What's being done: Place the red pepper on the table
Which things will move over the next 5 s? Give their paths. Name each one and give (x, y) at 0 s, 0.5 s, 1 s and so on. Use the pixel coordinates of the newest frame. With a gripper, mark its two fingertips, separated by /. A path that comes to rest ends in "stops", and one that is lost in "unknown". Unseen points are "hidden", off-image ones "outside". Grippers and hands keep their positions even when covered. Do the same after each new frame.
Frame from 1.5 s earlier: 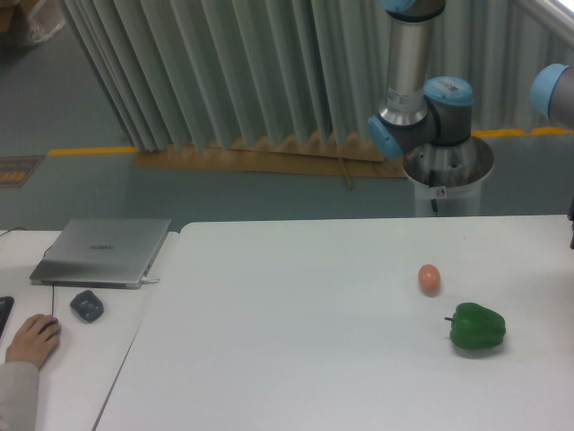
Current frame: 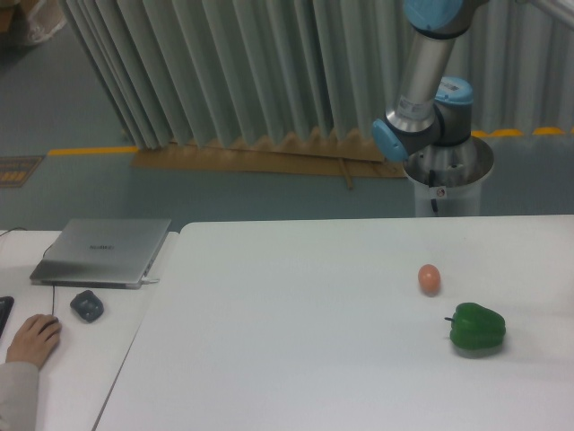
gripper: outside outside outside outside outside outside outside outside outside outside (562, 314)/(549, 299)

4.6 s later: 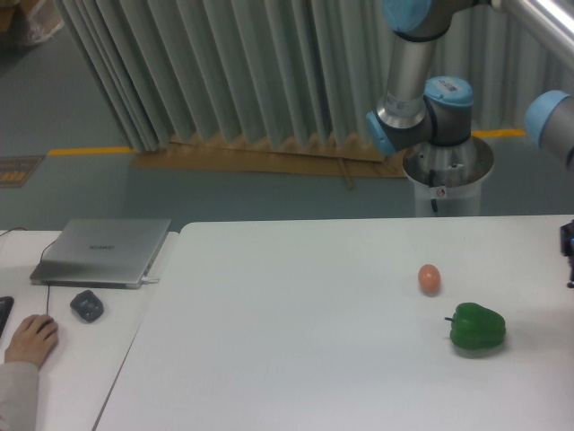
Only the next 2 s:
red pepper: hidden (564, 310) (559, 333) (560, 334) (565, 331)
gripper: outside (561, 322)/(548, 308) (564, 349)/(550, 334) outside/(540, 316) outside/(538, 303)

